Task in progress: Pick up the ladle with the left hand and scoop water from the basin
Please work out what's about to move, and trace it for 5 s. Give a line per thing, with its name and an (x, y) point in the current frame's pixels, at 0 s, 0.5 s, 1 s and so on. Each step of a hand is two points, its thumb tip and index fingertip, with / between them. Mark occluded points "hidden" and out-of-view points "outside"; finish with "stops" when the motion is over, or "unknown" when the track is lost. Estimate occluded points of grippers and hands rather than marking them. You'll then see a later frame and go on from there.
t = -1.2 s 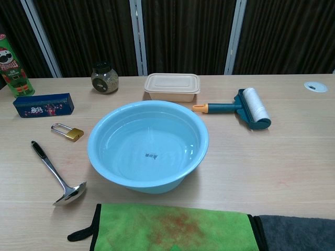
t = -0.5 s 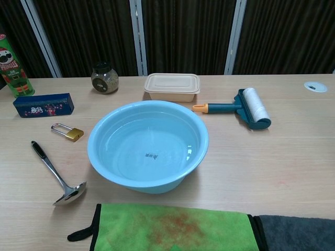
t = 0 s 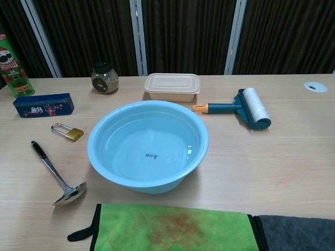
steel ladle with black handle: (59, 177) (59, 177) (59, 177) (59, 177) (63, 176) (62, 174) (59, 172) (54, 172) (56, 159) (82, 132) (103, 131)
robot hand with orange fingertips: outside (20, 159)/(26, 149) (35, 165)/(42, 154) (47, 167)/(55, 156) (53, 169)/(58, 162) (47, 167)/(50, 162) (34, 165)/(36, 160) (20, 166)/(20, 160) (20, 154)/(20, 149) (50, 128)/(48, 123) (79, 128)/(78, 123)

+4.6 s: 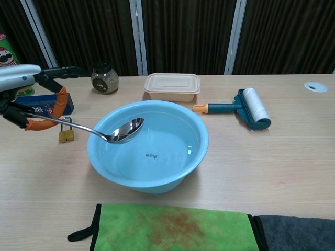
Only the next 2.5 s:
steel ladle with black handle: (88, 127) (107, 132) (121, 138) (125, 143) (118, 141) (102, 129)
robot hand with orange fingertips: (57, 122)/(55, 118) (85, 129)/(83, 125) (106, 136)/(105, 132) (111, 141)/(110, 138) (105, 139)/(103, 135) (87, 127)/(85, 123)

